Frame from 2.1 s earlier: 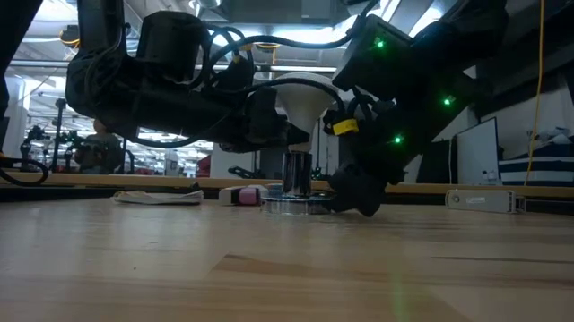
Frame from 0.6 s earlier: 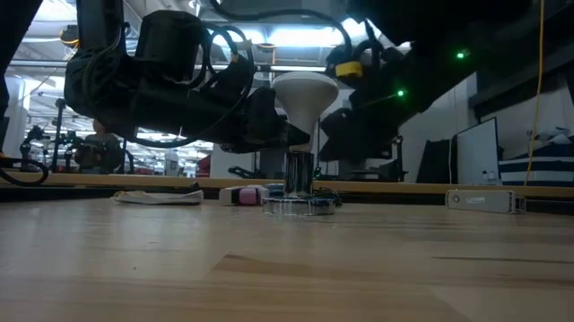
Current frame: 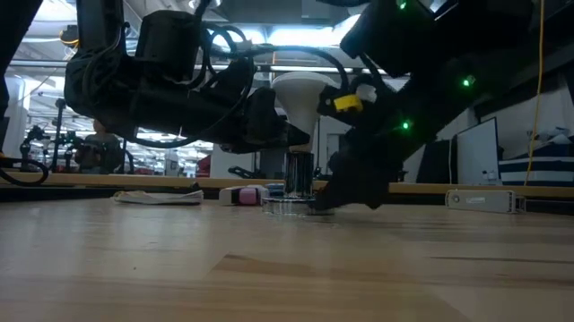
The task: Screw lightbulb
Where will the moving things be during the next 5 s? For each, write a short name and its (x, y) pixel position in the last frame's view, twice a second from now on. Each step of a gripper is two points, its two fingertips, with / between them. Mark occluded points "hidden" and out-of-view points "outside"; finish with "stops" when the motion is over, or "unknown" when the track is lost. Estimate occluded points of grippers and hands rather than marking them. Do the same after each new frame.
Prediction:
white lightbulb: (304, 106) (302, 107) (303, 107) (303, 106) (302, 102) (304, 97) (308, 96) (325, 99) (338, 102) stops
robot's right gripper: (315, 190)/(323, 181) (327, 190)/(338, 181) (330, 191)/(339, 181) (302, 151)/(314, 142) (301, 171)/(310, 162) (305, 175)/(313, 164) (309, 198)/(317, 184) (341, 204)/(349, 189) stops

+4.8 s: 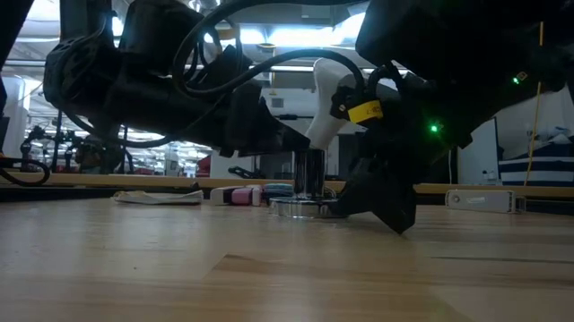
white lightbulb: (337, 101) (338, 103) (337, 104) (336, 105) (336, 105) (343, 103) (343, 104) (343, 104) (346, 103) (348, 96) (346, 81)
chrome lamp socket base: (309, 191) (308, 191) (306, 191) (301, 191) (301, 191) (312, 191) (314, 191) (316, 191) (317, 190) stops
robot's left gripper: (300, 146)/(308, 144) (298, 148)/(307, 146) (298, 146)/(306, 147) (293, 125)/(303, 123) (294, 122)/(303, 121) (305, 140)/(315, 143) (315, 127)/(331, 135) (324, 125)/(339, 133) (330, 126)/(340, 134) (334, 122)/(340, 127) (334, 102)/(343, 104)
robot's right gripper: (343, 206)/(350, 190) (343, 206)/(350, 190) (342, 206)/(350, 190) (342, 206)/(350, 190) (341, 205)/(349, 190) (340, 205)/(348, 189) (340, 205)/(348, 189) (340, 205)/(348, 189) (340, 205)/(348, 189) (343, 193)/(349, 177) (353, 191)/(356, 176)

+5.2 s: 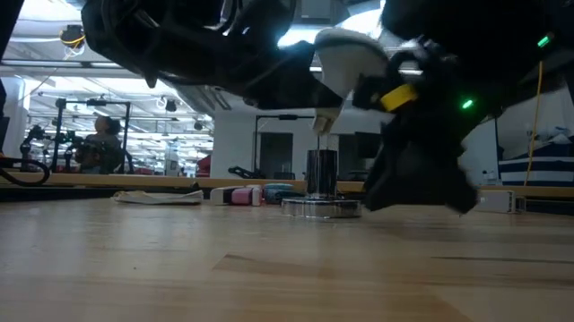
white lightbulb: (344, 73) (322, 58) (300, 42) (292, 40) (304, 59) (315, 77) (322, 89) (324, 95) (324, 99) stops
robot's left gripper: (328, 98)/(338, 98) (326, 91)/(337, 88) (317, 38)/(328, 26) (264, 83)/(271, 67) (312, 99)/(319, 86) (316, 111)/(323, 100) (323, 120)/(331, 111) (322, 126)/(331, 119) (321, 137)/(329, 131) (321, 141)/(329, 136) (322, 142)/(330, 136)
robot's right gripper: (367, 190)/(367, 174) (403, 118)/(400, 107) (398, 72)/(399, 64) (400, 73)/(401, 64) (392, 64)/(395, 56) (378, 59)/(383, 54) (359, 106)/(366, 98) (352, 134)/(360, 124) (346, 139)/(354, 129) (339, 157)/(348, 146) (333, 193)/(342, 179)

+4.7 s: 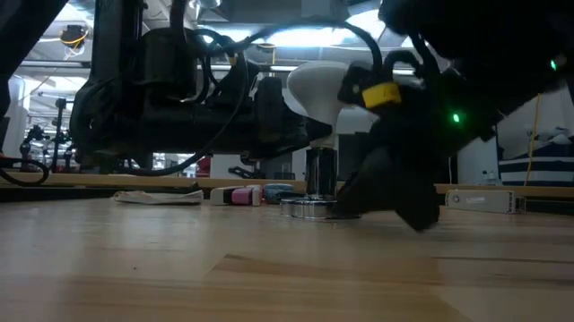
black bundled power cord: (305, 196) (300, 196) (295, 196) (294, 196) (294, 196) (290, 196) (285, 196) stops
robot's right gripper: (333, 188)/(342, 175) (340, 199)/(348, 184) (362, 197)/(367, 180) (349, 163)/(356, 149) (328, 199)/(337, 185) (371, 209)/(380, 195) (386, 189)/(394, 174) (331, 182)/(343, 171) (345, 199)/(355, 186) (379, 185)/(380, 181) (373, 174)/(373, 174)

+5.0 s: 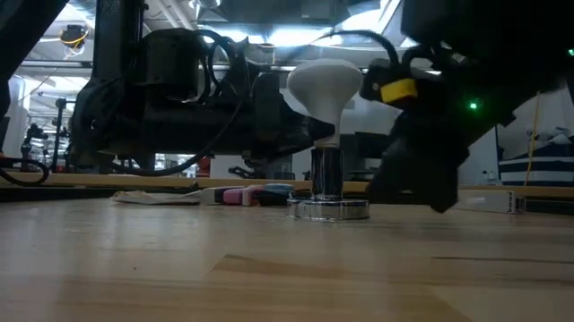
black bundled power cord: (283, 197) (283, 197) (283, 197) (282, 197) (283, 197) (284, 197) (284, 197) (284, 197) (284, 197) (282, 197) (250, 197)
folded white cloth: (155, 198) (155, 198) (153, 198) (151, 198) (151, 198) (151, 198) (151, 198) (151, 198) (151, 198) (151, 198) (141, 197)
robot's right gripper: (373, 174)/(373, 174) (333, 199)/(334, 198) (361, 199)/(361, 199) (373, 189)/(373, 188) (351, 156)/(352, 156) (330, 183)/(331, 183) (362, 191)/(362, 191) (356, 161)/(356, 161) (322, 182)/(322, 181) (359, 198)/(359, 198) (354, 189)/(354, 189)

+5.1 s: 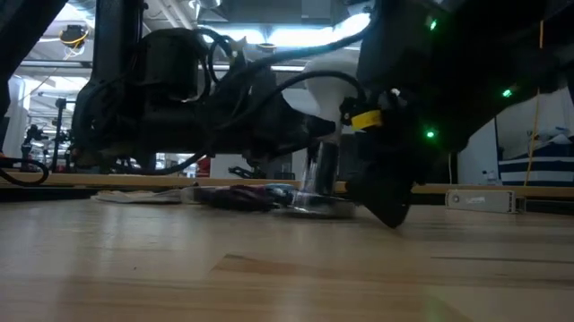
chrome lamp socket base: (317, 188) (330, 191) stops
black bundled power cord: (242, 198) (152, 225) (154, 225) (181, 225) (208, 224) (253, 215) (302, 203) (351, 208) (428, 220) (467, 222) (491, 210)
robot's right gripper: (355, 188)/(355, 187) (369, 177)/(370, 177) (325, 145)/(325, 145) (290, 175)/(291, 175) (311, 203)/(312, 203) (354, 219)/(354, 219) (376, 196)/(376, 196) (367, 181)/(367, 180) (367, 132)/(367, 132) (377, 151)/(377, 151) (416, 187)/(416, 187)

